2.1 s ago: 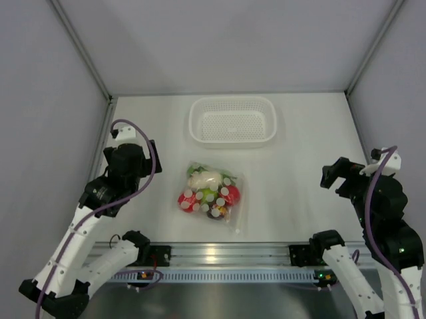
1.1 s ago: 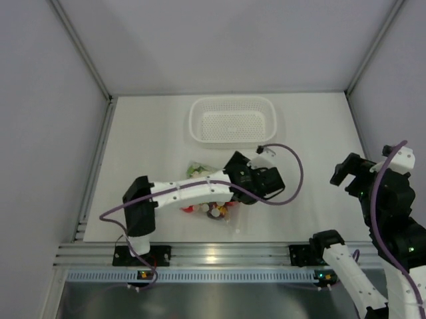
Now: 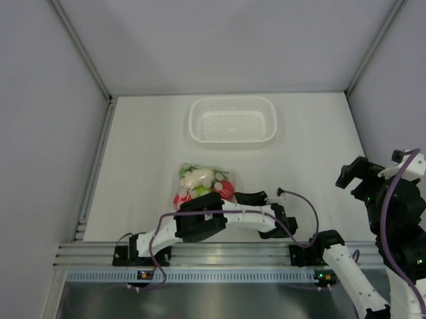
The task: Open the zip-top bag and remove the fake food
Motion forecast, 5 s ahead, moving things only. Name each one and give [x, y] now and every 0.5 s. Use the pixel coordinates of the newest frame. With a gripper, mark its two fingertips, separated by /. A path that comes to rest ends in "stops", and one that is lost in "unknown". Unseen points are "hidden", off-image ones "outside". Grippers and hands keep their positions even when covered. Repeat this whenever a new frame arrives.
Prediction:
clear polka-dot zip-top bag: [205, 191] [200, 187] [219, 160] [227, 169] [219, 187] [223, 182] [221, 185] [222, 190] [223, 196] [230, 198] [235, 200]
red fake tomato: [224, 190] [218, 181] hidden hidden hidden hidden hidden hidden [221, 182] [223, 183] [227, 186]
dark red fake apple: hidden hidden [226, 163] [230, 171] [221, 187] hidden hidden hidden [231, 193] [239, 197] [244, 200]
white fake radish with green leaves: [201, 177] [191, 174] hidden hidden [208, 188] hidden hidden hidden [212, 202] [220, 206] [225, 209]
robot's left gripper: [235, 193]/[236, 195] [231, 182]/[231, 182] [216, 133]/[216, 133] [213, 141]/[213, 141] [213, 149]/[213, 149] [210, 150]/[210, 150] [210, 149]/[210, 149] [205, 152]/[205, 152] [192, 150]/[219, 142] [221, 146]/[236, 168] [250, 171]/[245, 195]
robot's right gripper: [345, 166]/[378, 177] [337, 167]/[368, 175] [296, 164]/[321, 159] [259, 173]/[273, 162] [227, 185]/[238, 171] [220, 182]/[233, 169] [224, 176]/[229, 172] [230, 172]/[230, 172] [236, 176]/[236, 176] [247, 180]/[247, 180] [247, 185]/[247, 185]

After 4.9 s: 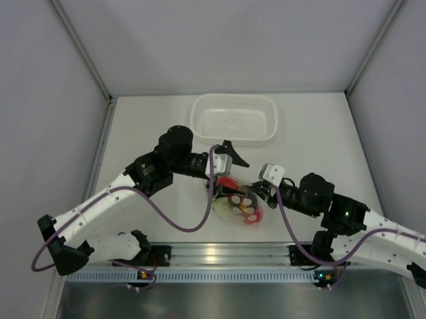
clear polka-dot zip-top bag: [236, 200] [234, 200] [233, 200] [234, 199] [233, 198] [232, 198] [239, 196] [252, 194] [264, 192] [274, 192] [270, 197]
red fake tomato: [227, 185] [226, 189] [226, 190] [227, 188] [227, 189] [226, 189] [234, 188] [246, 185] [259, 182] [267, 183] [262, 187]
dark red fake apple: [244, 200] [244, 201] [244, 201] [245, 200] [244, 200] [244, 200] [252, 198] [265, 194] [278, 190] [287, 191] [282, 195]
white fake radish with green leaves: [225, 209] [223, 209] [223, 209] [225, 208] [225, 209] [226, 210] [234, 210] [247, 208] [261, 207] [270, 207] [265, 212]
robot's left gripper: [249, 167]/[245, 193] [253, 182]/[251, 192] [254, 179]/[250, 194] [251, 186]/[251, 186] [247, 180]/[246, 181] [246, 182]/[246, 183] [244, 181]/[244, 182] [237, 167]/[237, 168] [228, 168]/[228, 169] [225, 170]/[225, 174] [243, 145]/[244, 167]
robot's right gripper: [247, 185]/[247, 184] [248, 186]/[248, 186] [247, 186]/[247, 186] [248, 185]/[248, 184] [251, 183]/[251, 183] [245, 187]/[249, 179] [242, 179]/[242, 179] [270, 170]/[270, 170] [287, 171]/[288, 170] [289, 170]/[290, 170] [279, 178]/[279, 178]

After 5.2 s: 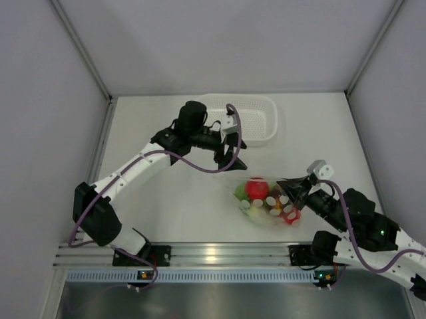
clear polka-dot zip-top bag: [265, 200] [267, 199] [269, 198] [269, 198] [268, 197] [268, 197] [266, 194] [221, 174] [211, 184] [214, 183] [213, 179]
red fake tomato: [257, 189] [258, 188] [259, 187] [259, 186] [259, 186] [258, 185] [256, 184] [219, 175] [208, 187] [219, 188] [223, 184]
dark red fake apple: [278, 197] [278, 197] [279, 196] [279, 196] [279, 195] [278, 195] [275, 192] [234, 173] [219, 178] [223, 173] [224, 171]
robot's left gripper: [247, 149]/[247, 168] [253, 160]/[253, 176] [249, 157]/[251, 174] [250, 161]/[251, 172] [250, 161]/[251, 173] [250, 165]/[250, 174] [250, 172]/[250, 172] [215, 157]/[215, 157] [203, 175]/[203, 175] [215, 168]/[215, 168] [215, 162]/[215, 162]
robot's right gripper: [278, 179]/[278, 178] [277, 179]/[277, 178] [278, 177]/[279, 177] [278, 177]/[279, 177] [277, 176]/[277, 176] [277, 175]/[277, 175] [275, 175]/[276, 175] [244, 170]/[246, 168] [236, 157]/[245, 153] [224, 175]/[232, 169] [218, 183]/[228, 176]

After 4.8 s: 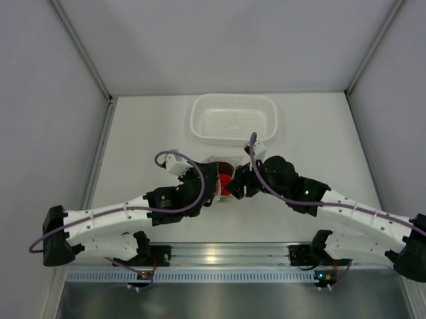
clear polka-dot zip-top bag: [217, 179] [209, 177] [202, 184] [200, 184] [199, 183] [198, 180] [199, 180] [202, 181] [203, 183] [203, 185] [203, 187]
red fake tomato: [223, 185] [222, 182] [218, 182] [216, 182] [224, 163] [240, 130] [251, 115] [260, 127] [251, 129] [241, 131] [237, 132]
dark red fake apple: [224, 171] hidden hidden [204, 173] [202, 173] [200, 173] [199, 174] [203, 175] hidden hidden hidden
robot's left gripper: [215, 163]/[215, 163] [210, 161]/[210, 161] [202, 164]/[202, 164] [197, 166]/[197, 166] [195, 166]/[195, 166] [188, 165]/[188, 165] [188, 165]/[188, 165] [192, 164]/[192, 164] [195, 160]/[195, 160] [196, 160]/[196, 160] [197, 164]/[197, 164]
robot's right gripper: [225, 186]/[234, 180] [211, 181]/[227, 171] [205, 183]/[221, 173] [205, 186]/[217, 179] [203, 177]/[216, 170] [232, 143]/[247, 138] [243, 109]/[258, 107] [239, 111]/[260, 107] [225, 144]/[234, 140] [205, 173]/[216, 167] [199, 164]/[217, 160]

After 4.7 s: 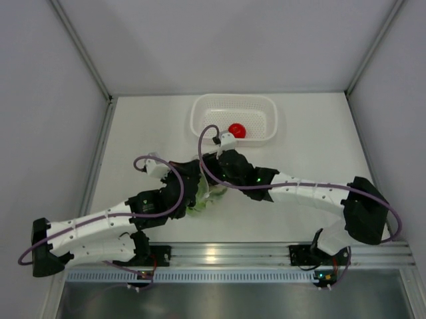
clear polka-dot zip-top bag: [204, 186] [202, 188] [201, 190] [201, 191] [204, 192] [205, 192] [202, 191] [206, 188] [209, 185] [211, 182] [214, 179]
dark red fake apple: hidden hidden hidden hidden [207, 175] hidden hidden [209, 172] [229, 154] [243, 140] [251, 129]
white fake radish with green leaves: [215, 188] [214, 187] [213, 187] [214, 186] [217, 187] [217, 187] [216, 187] [217, 184] [218, 181] [221, 180] [224, 180]
robot's left gripper: [197, 160]/[197, 160] [195, 168]/[195, 168] [191, 170]/[191, 170] [190, 171]/[190, 171] [191, 172]/[191, 172] [198, 172]/[198, 172] [195, 171]/[195, 171] [192, 171]/[192, 171] [192, 169]/[192, 169] [195, 165]/[195, 165] [200, 157]/[200, 157]
robot's right gripper: [200, 170]/[215, 165] [195, 170]/[215, 165] [193, 172]/[211, 168] [197, 176]/[212, 173] [205, 176]/[222, 172] [196, 181]/[215, 175] [199, 181]/[212, 177] [204, 176]/[218, 169] [222, 170]/[236, 162] [245, 117]/[262, 115] [242, 117]/[263, 114]

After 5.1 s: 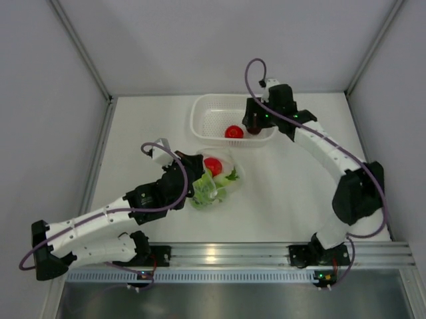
clear polka-dot zip-top bag: [214, 178] [211, 179] [212, 181] [214, 183] [215, 183] [216, 182] [216, 181] [211, 180] [206, 178] stops
dark red fake apple: [254, 126] [256, 112] [255, 114] [256, 114] [256, 114] [256, 114] [256, 114] [256, 114] [256, 114] hidden [240, 111]
white fake radish with green leaves: [224, 179] [222, 179] [223, 182] hidden hidden hidden [243, 162] [253, 141] [264, 121] [259, 127] [259, 131]
robot's left gripper: [200, 155]/[200, 155] [201, 156]/[201, 156] [206, 159]/[206, 159] [212, 164]/[212, 164] [216, 167]/[216, 167] [216, 167]/[216, 167] [214, 165]/[214, 165] [199, 162]/[199, 162] [192, 162]/[192, 162] [196, 164]/[196, 164] [202, 162]/[202, 162]
robot's right gripper: [244, 122]/[260, 120] [220, 163]/[229, 158] [217, 175]/[228, 173] [225, 178]/[236, 176] [236, 184]/[237, 184] [237, 178]/[237, 178] [241, 166]/[241, 166] [260, 150]/[260, 150] [268, 119]/[268, 119] [248, 121]/[257, 120] [245, 121]/[258, 118]

